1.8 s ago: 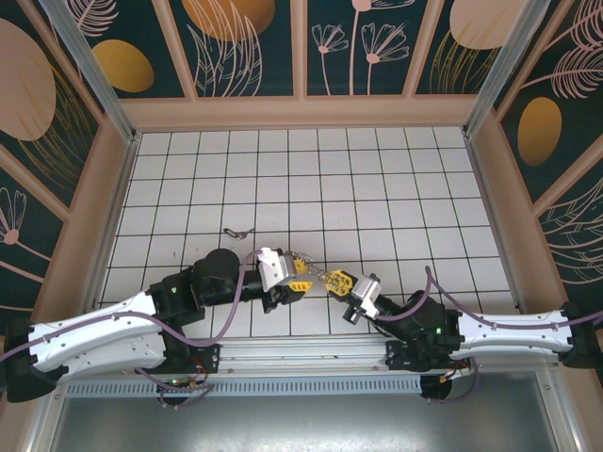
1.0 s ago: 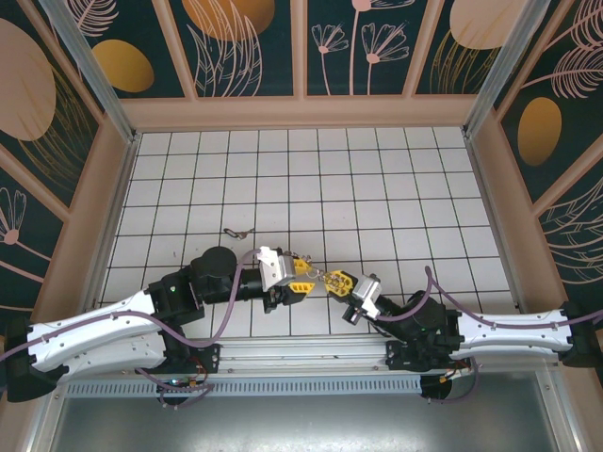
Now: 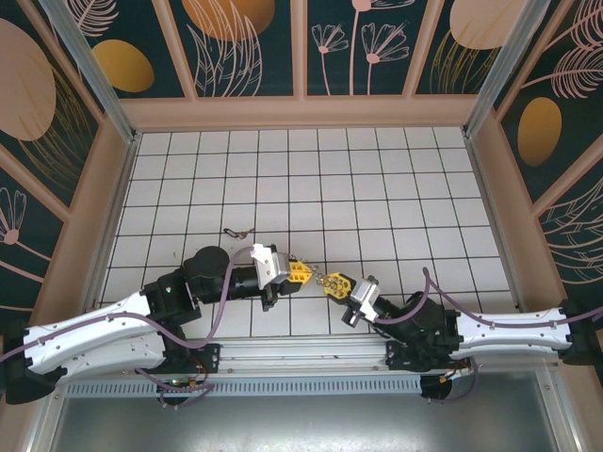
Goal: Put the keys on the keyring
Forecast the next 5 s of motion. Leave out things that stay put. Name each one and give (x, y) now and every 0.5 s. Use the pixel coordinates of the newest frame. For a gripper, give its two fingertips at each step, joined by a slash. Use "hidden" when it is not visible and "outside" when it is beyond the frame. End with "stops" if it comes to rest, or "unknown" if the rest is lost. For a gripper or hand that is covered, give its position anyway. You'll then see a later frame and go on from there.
metal key holder plate with rings: (316, 274) (314, 273) (313, 271) (310, 282) (310, 291) (311, 300) (311, 304) (310, 307) (309, 312) (308, 316) (307, 318)
robot's left gripper: (312, 273)/(312, 274) (312, 271)/(312, 272) (311, 267)/(312, 268) (304, 265)/(305, 266) (305, 277)/(305, 277) (310, 287)/(310, 288) (310, 288)/(310, 289) (308, 292)/(308, 293) (307, 295)/(307, 296) stops
robot's right gripper: (322, 279)/(322, 278) (321, 277)/(321, 277) (321, 276)/(323, 274) (318, 303)/(324, 291) (340, 289)/(343, 283) (321, 267)/(324, 262) (312, 285)/(316, 274) (310, 289)/(313, 278) (309, 294)/(313, 282) (310, 297)/(313, 285) (310, 301)/(312, 289)

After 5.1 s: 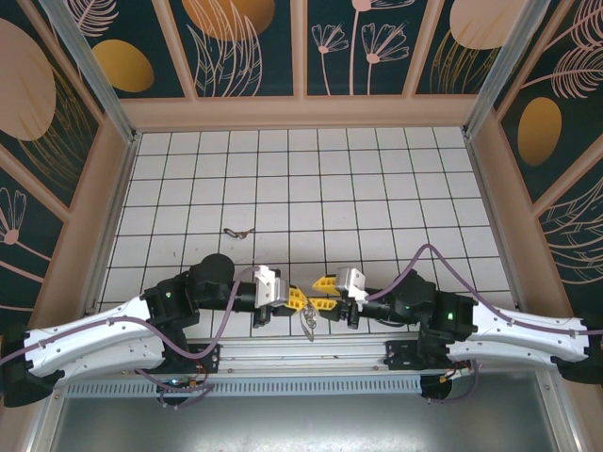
metal key holder plate with rings: (307, 318) (307, 318) (306, 307) (304, 293) (305, 296) (306, 300) (307, 303) (306, 303) (306, 300) stops
robot's left gripper: (307, 300)/(307, 301) (305, 300)/(305, 301) (304, 293)/(305, 294) stops
robot's right gripper: (309, 302)/(312, 290) (309, 303)/(311, 291) (308, 308)/(309, 296) (308, 306)/(310, 295) (313, 301)/(315, 291) (311, 297)/(312, 288) (310, 289)/(312, 281) stops

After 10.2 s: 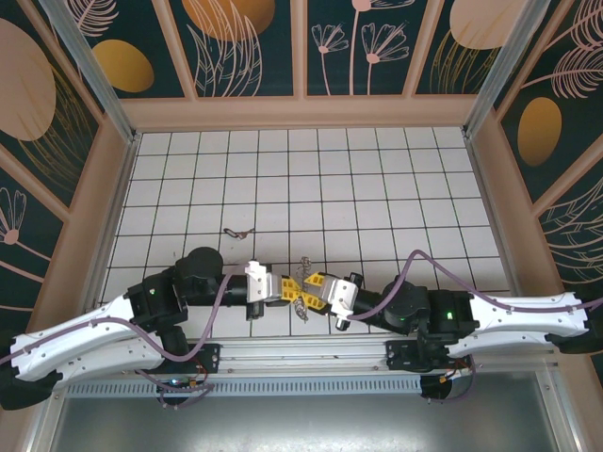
metal key holder plate with rings: (302, 289) (300, 295) (301, 296) (301, 294) (303, 296) (303, 296) (302, 299) (301, 334) (308, 339) (313, 336) (313, 336)
robot's left gripper: (301, 291)/(301, 292) (299, 296)/(299, 297) (301, 297)/(301, 298) (301, 293)/(301, 299) (301, 290)/(301, 301) (301, 287)/(301, 300) (294, 283)/(295, 296) (301, 284)/(302, 297) (296, 274)/(299, 289) (272, 267)/(285, 278) (256, 270)/(271, 275)
robot's right gripper: (302, 293)/(305, 283) (300, 299)/(301, 294) (303, 298)/(303, 298) (303, 296)/(303, 296) (304, 297)/(304, 297) (305, 297)/(306, 297) (307, 297)/(307, 297) (308, 295)/(308, 295) (316, 283)/(321, 271) (324, 273)/(340, 259) (299, 298)/(312, 286)

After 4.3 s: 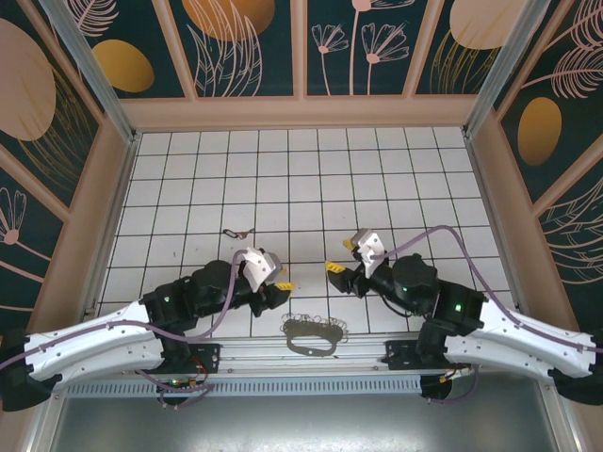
metal key holder plate with rings: (313, 336) (313, 336) (313, 336) (313, 336) (313, 336) (314, 333) (318, 318) (322, 303) (333, 296) stops
robot's left gripper: (286, 271)/(294, 284) (261, 269)/(276, 277) (247, 270)/(261, 273) (243, 271)/(256, 273) (240, 270)/(253, 272) (238, 270)/(251, 271) (238, 270)/(251, 271) (240, 272)/(254, 274) (244, 270)/(258, 273) stops
robot's right gripper: (327, 262)/(343, 245) (312, 293)/(326, 281) (286, 302)/(298, 290) (285, 310)/(294, 300) (286, 314)/(294, 306) (287, 316)/(292, 309) (288, 314)/(288, 314) (296, 280)/(296, 280) (316, 272)/(316, 272) (305, 274)/(315, 266) (302, 280)/(311, 272)

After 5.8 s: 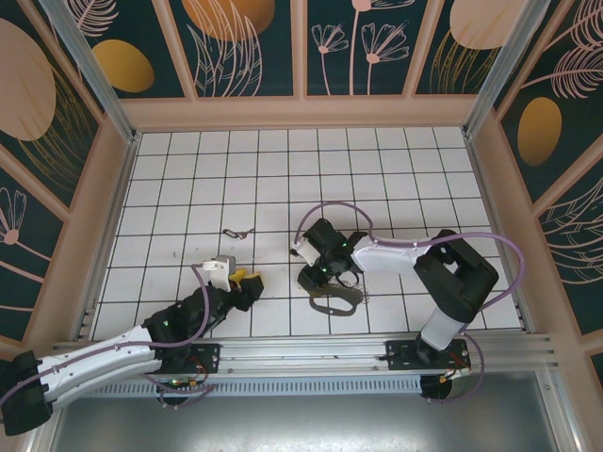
metal key holder plate with rings: (335, 298) (335, 301) (335, 302) (334, 303) (334, 304) (334, 305) (334, 306) stops
robot's right gripper: (304, 283)/(310, 276) (303, 287)/(308, 281) (303, 290)/(308, 284) (306, 288)/(307, 285) (305, 290)/(305, 290) (306, 294)/(307, 293) (304, 297)/(306, 294) (303, 297)/(306, 294) (305, 297)/(305, 297) (303, 303)/(306, 298) (299, 304)/(303, 299)

